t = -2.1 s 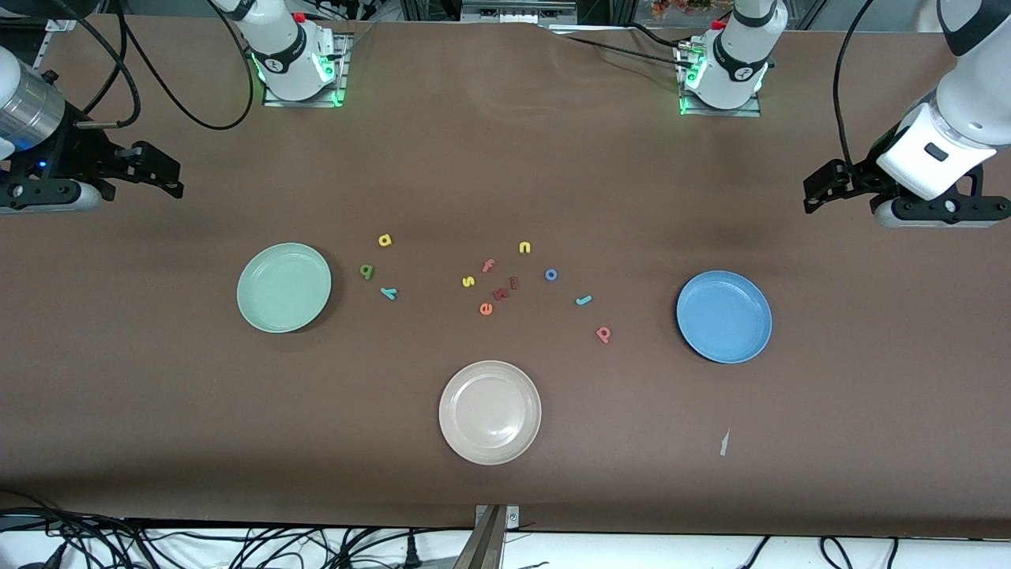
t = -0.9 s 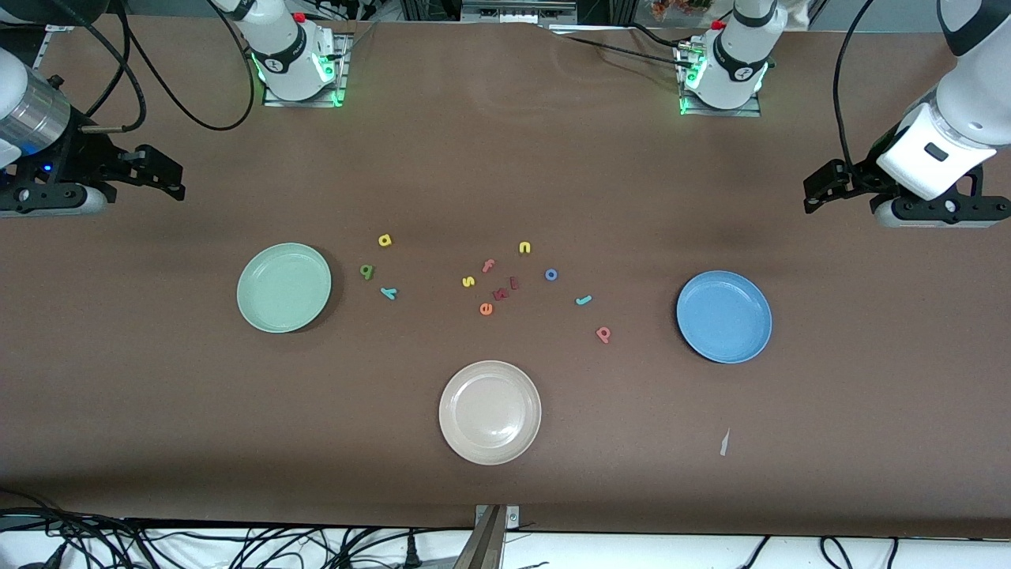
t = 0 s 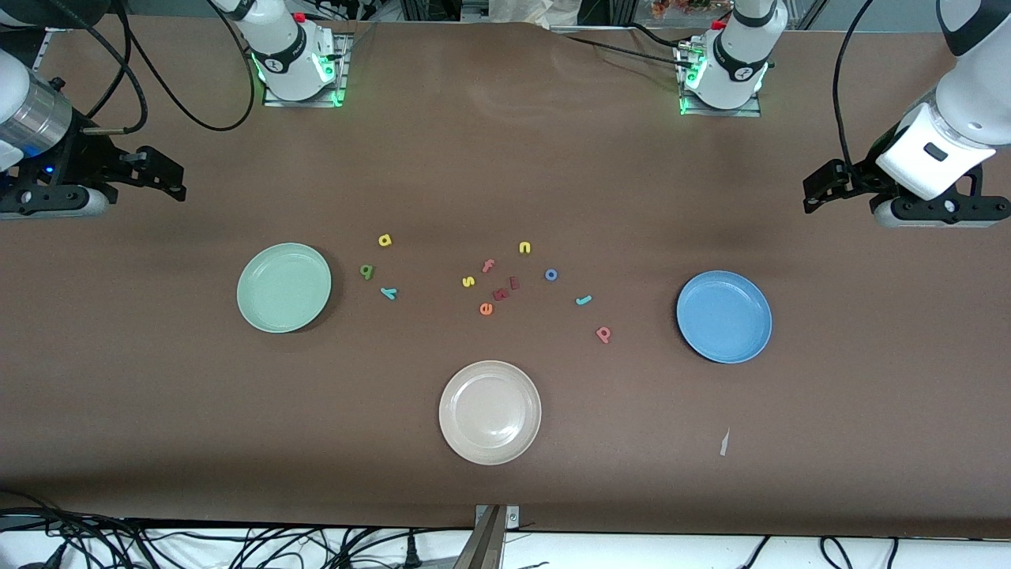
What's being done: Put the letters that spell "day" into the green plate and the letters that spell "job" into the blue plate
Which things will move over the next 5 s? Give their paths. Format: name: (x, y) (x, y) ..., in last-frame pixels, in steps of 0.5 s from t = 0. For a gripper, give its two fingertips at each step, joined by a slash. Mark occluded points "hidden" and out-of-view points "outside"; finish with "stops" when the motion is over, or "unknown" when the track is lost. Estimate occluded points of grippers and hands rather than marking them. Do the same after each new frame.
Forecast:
robot's left gripper: (807, 207)/(868, 207) (807, 207)/(868, 207) (807, 207)/(868, 207) (807, 207)/(868, 207) (807, 207)/(868, 207) (807, 207)/(868, 207) (807, 207)/(868, 207) (807, 207)/(868, 207) (805, 208)/(866, 208) (743, 236)/(796, 240) (661, 262)/(711, 270)

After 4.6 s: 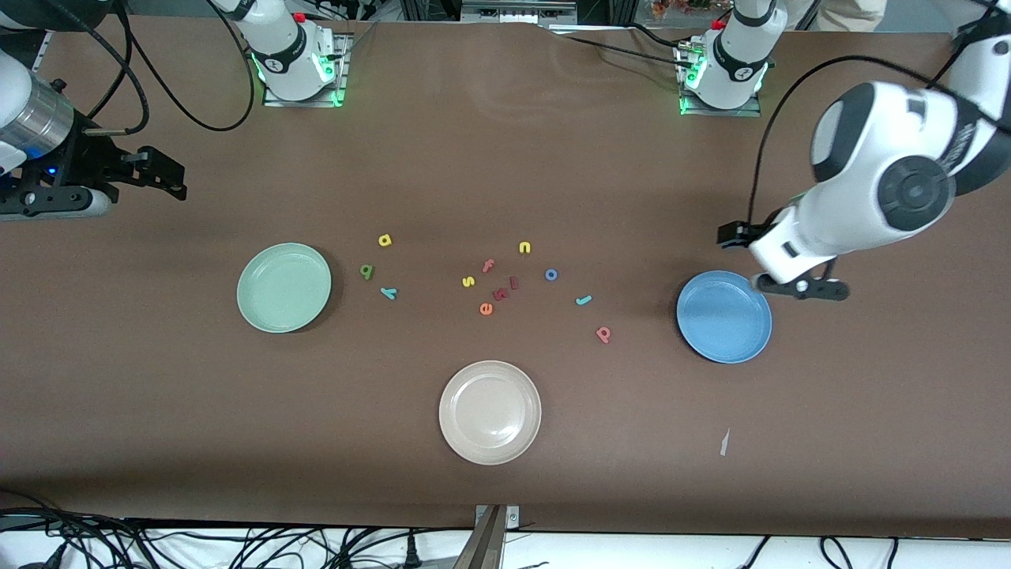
robot's left gripper: (727, 241)/(780, 247) (646, 272)/(696, 279) (592, 313)/(638, 320) (581, 324)/(623, 331) (582, 331)/(617, 337) (589, 330)/(616, 334) (596, 331)/(610, 334) (612, 327)/(626, 329) (679, 318)/(695, 320) (714, 302)/(730, 302) (691, 297)/(732, 299)
robot's right gripper: (120, 197)/(182, 194) (121, 197)/(183, 194) (140, 203)/(199, 199) (197, 233)/(251, 229) (236, 245)/(288, 240) (245, 255)/(297, 250) (286, 275)/(333, 269) (309, 274)/(352, 270) (323, 262)/(365, 271) (339, 262)/(379, 270) (344, 259)/(382, 266)

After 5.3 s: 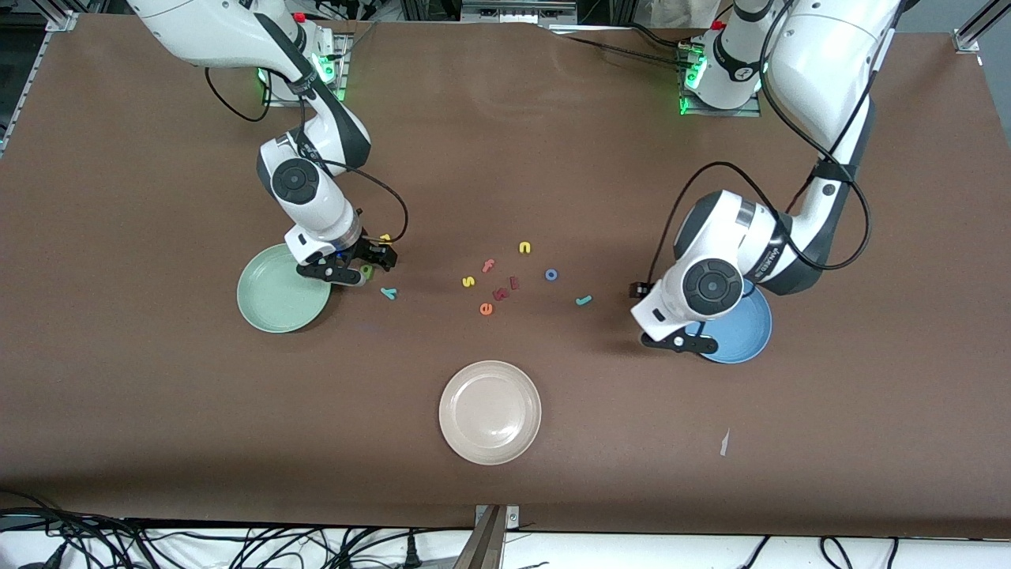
green letter d: (366, 272) (366, 272) (366, 272) (366, 272) hidden hidden hidden hidden hidden (300, 283) (300, 283)
teal letter j: (583, 300) hidden hidden hidden hidden hidden hidden hidden hidden hidden (706, 333)
robot's left gripper: (646, 293)/(692, 298) (590, 295)/(634, 301) (554, 301)/(595, 296) (567, 304)/(599, 298) (570, 302)/(596, 298) (576, 301)/(591, 299) (598, 307)/(614, 305) (673, 325)/(690, 327) (692, 326)/(721, 332) (631, 312)/(673, 318) (565, 294)/(607, 293)
robot's right gripper: (350, 261)/(386, 267) (352, 262)/(384, 267) (356, 264)/(380, 267) (360, 266)/(377, 268) (362, 266)/(375, 268) (361, 268)/(373, 269) (312, 268)/(325, 268) (279, 267)/(302, 267) (296, 273)/(328, 274) (369, 274)/(401, 278) (370, 282)/(401, 287)

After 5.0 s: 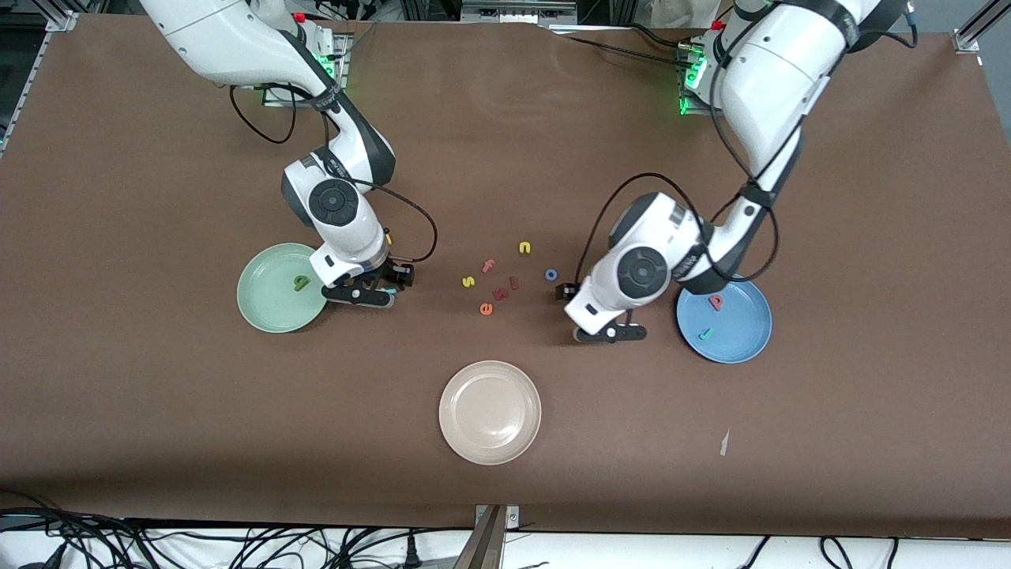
teal letter y: (389, 292) (389, 292) (389, 292) (389, 292) (386, 294) (349, 299) (298, 287) (278, 282) stops
blue letter o: (550, 273) hidden hidden hidden hidden hidden hidden hidden hidden (705, 310) (705, 310)
robot's left gripper: (566, 294)/(608, 293) (530, 282)/(567, 276) (539, 278)/(566, 273) (543, 277)/(562, 274) (546, 276)/(558, 274) (584, 293)/(596, 292) (674, 307)/(687, 308) (700, 303)/(720, 307) (688, 310)/(734, 319) (736, 277)/(795, 284) (798, 230)/(863, 231)
robot's right gripper: (370, 282)/(401, 286) (372, 286)/(402, 290) (374, 288)/(402, 292) (378, 290)/(397, 293) (378, 292)/(394, 294) (344, 299)/(360, 300) (271, 281)/(289, 281) (255, 275)/(288, 273) (308, 262)/(341, 265) (361, 241)/(392, 247) (357, 239)/(386, 250)

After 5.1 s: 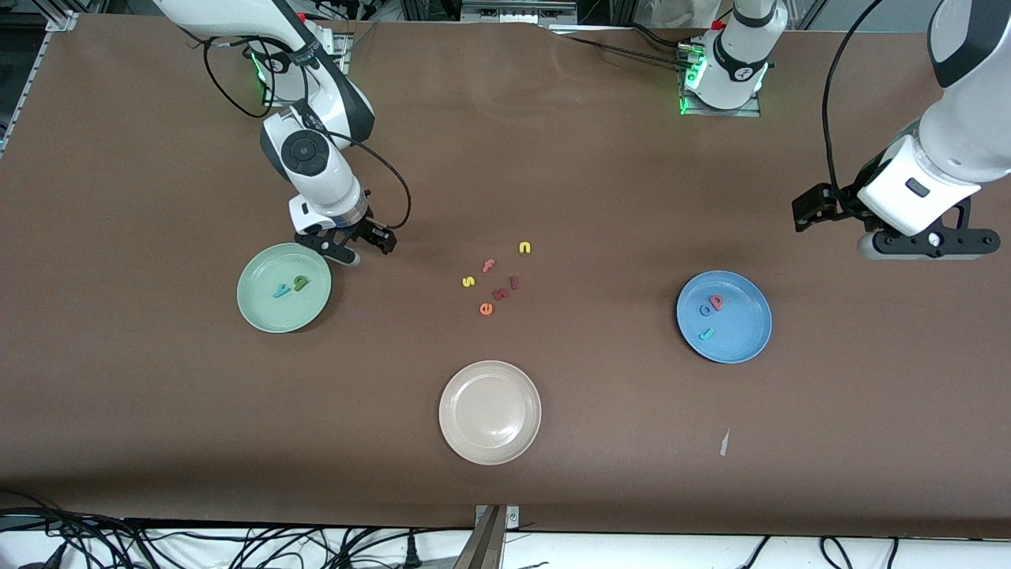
yellow letter a: hidden (384, 240) (384, 240) (384, 240) (384, 240) (384, 240) (372, 250) (309, 276) (288, 297) stops
robot's left gripper: (798, 225)/(862, 225) (824, 205)/(883, 207) (828, 190)/(888, 192) (839, 195)/(899, 195) stops
robot's right gripper: (357, 238)/(385, 250) (373, 234)/(400, 248) (375, 236)/(401, 250) (377, 236)/(398, 247) (379, 237)/(396, 246) (382, 239)/(393, 245) (366, 250)/(377, 255) (277, 270)/(292, 273) (255, 268)/(291, 275) (222, 248)/(273, 256) (131, 197)/(193, 195)

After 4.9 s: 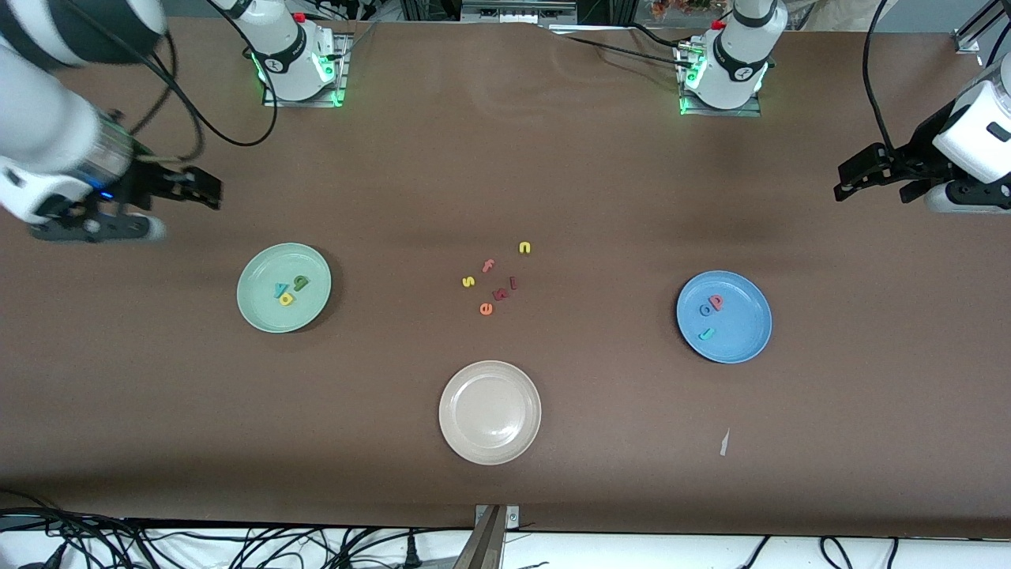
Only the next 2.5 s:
robot's right gripper: (153, 204)/(215, 204) (93, 192)/(154, 189) (97, 192)/(159, 187) stops

